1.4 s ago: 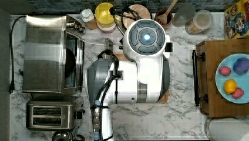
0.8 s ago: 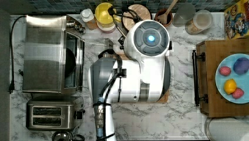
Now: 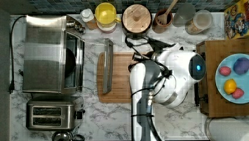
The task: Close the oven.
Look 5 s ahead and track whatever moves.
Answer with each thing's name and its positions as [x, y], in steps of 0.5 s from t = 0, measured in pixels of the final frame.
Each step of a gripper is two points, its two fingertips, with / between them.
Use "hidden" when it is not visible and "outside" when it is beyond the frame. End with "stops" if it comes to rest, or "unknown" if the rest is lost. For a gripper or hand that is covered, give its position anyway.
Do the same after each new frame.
glass toaster oven door: [97, 65] [97, 65] [97, 65] [97, 65] [97, 65] [97, 65] [97, 65] [97, 65] [95, 65] [87, 64] [76, 63]
gripper: [141, 59]/[138, 59] [132, 67]/[130, 67] [126, 68]/[124, 67] [123, 70]/[121, 70] [122, 68]/[120, 67] [115, 70]/[113, 69] [115, 70]/[113, 70] [114, 71]/[112, 71] [111, 70]/[109, 70] [98, 68]/[95, 68] [68, 69]/[65, 69]

